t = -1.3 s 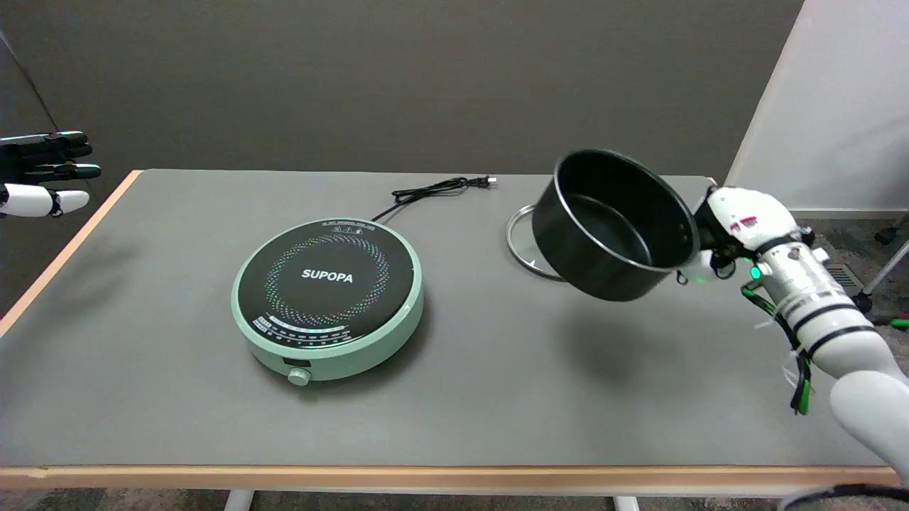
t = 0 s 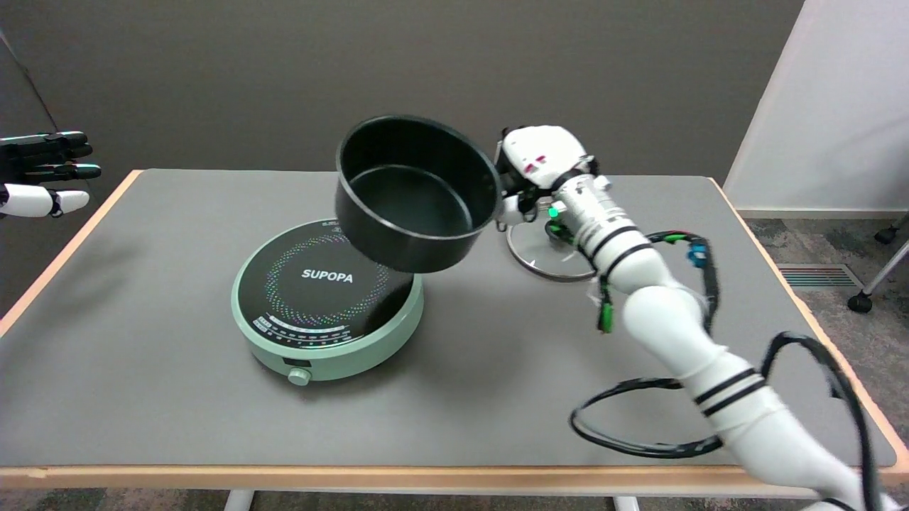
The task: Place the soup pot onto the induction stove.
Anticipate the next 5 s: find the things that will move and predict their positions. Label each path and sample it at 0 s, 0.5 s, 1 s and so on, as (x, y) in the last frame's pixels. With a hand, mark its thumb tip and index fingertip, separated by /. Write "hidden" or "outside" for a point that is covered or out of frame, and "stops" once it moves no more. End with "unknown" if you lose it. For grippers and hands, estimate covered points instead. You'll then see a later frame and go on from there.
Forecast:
black soup pot: (425, 193) (363, 209) (312, 221) (291, 233) (289, 247) (298, 260) (306, 262) (312, 258) stops
right robot hand: (503, 219)/(508, 186) (447, 223)/(450, 194) (401, 227)/(402, 201) (383, 234)/(382, 209) (379, 246)/(378, 221) (384, 254)/(382, 228) (390, 255)/(387, 229) (395, 254)/(392, 228) (398, 257)/(389, 219) (408, 273)/(380, 195) (431, 279)/(379, 170)

